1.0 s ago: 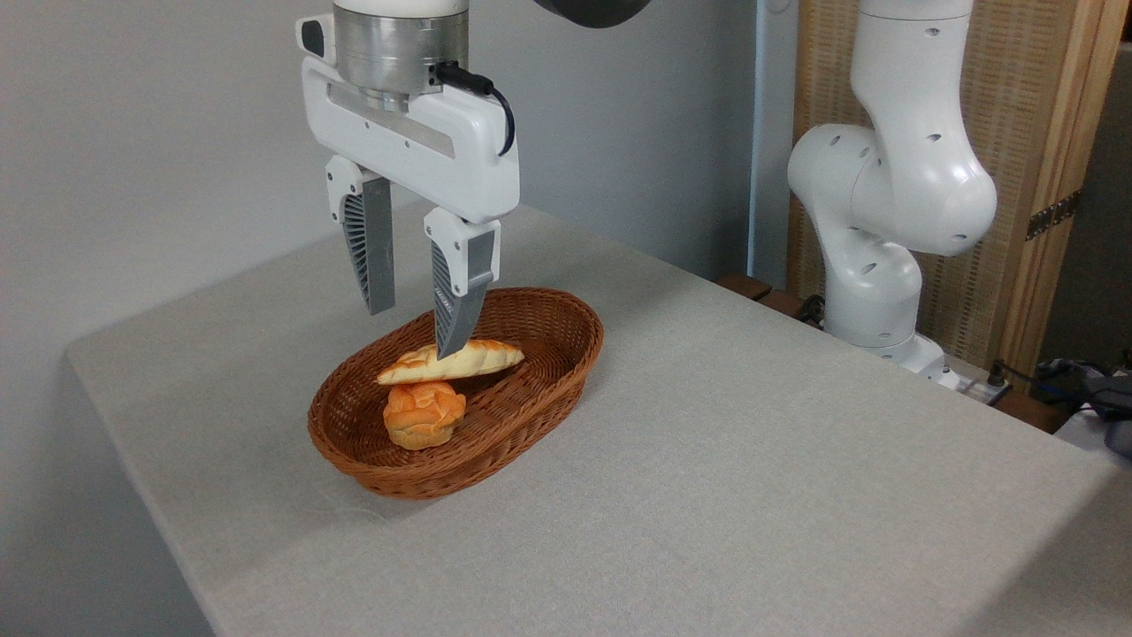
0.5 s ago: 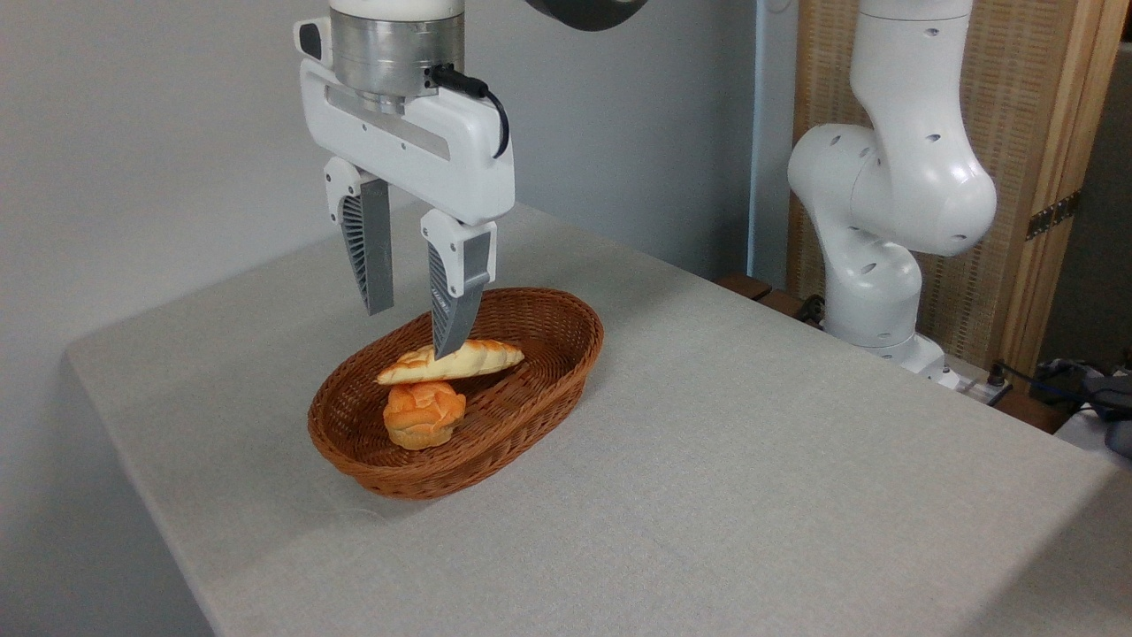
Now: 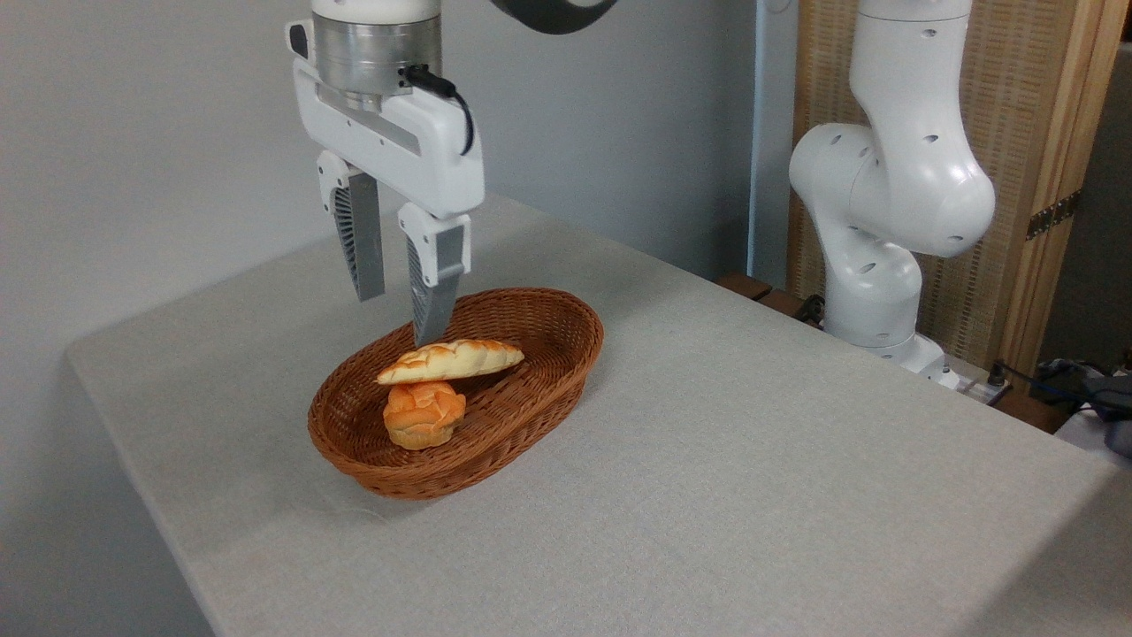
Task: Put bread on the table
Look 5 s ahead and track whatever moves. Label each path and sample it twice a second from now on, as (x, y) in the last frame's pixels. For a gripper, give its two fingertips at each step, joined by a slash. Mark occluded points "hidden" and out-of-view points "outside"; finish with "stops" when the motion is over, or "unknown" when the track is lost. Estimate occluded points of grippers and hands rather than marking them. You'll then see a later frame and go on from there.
long pale bread loaf: (451, 361) (451, 361) (451, 361) (450, 361) (446, 361) (443, 360) (440, 351) (451, 367) (481, 423) (511, 478) (529, 511)
robot gripper: (368, 299)/(423, 345) (398, 305)/(438, 348) (427, 324)/(457, 363) (437, 342)/(461, 379) (441, 354)/(456, 376) (438, 353)/(450, 372) (435, 343)/(450, 361) (445, 346)/(466, 367) (474, 369)/(505, 399) (503, 393)/(543, 430) (520, 407)/(566, 449)

